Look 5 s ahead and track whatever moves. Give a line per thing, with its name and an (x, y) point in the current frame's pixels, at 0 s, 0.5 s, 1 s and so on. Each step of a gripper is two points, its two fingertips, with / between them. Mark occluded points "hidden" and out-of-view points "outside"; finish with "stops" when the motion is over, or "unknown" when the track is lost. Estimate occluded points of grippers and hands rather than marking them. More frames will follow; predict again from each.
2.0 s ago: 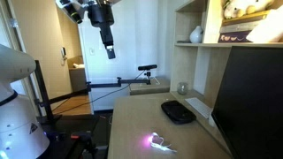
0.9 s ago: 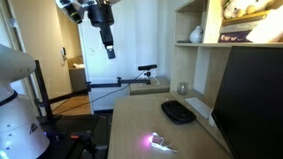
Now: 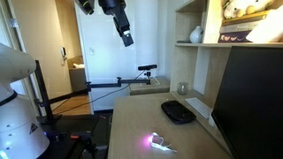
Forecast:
gripper: (131, 44)/(128, 46) (147, 48)/(145, 47) (144, 70)/(148, 64) (143, 81)/(150, 72) (143, 82)/(150, 73) (140, 108)/(149, 96) (144, 140)/(155, 122) (144, 155)/(146, 132) outside/(150, 140) outside/(157, 144) outside/(157, 145)

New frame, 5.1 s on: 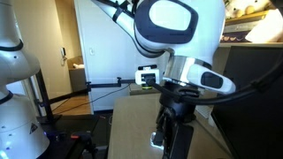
gripper: outside/(157, 147) outside outside outside outside outside outside outside outside stops

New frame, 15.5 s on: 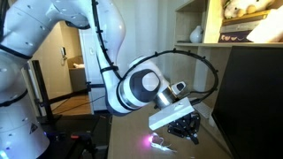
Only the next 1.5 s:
gripper: (197, 142)/(197, 142) (191, 157)/(191, 157) outside outside

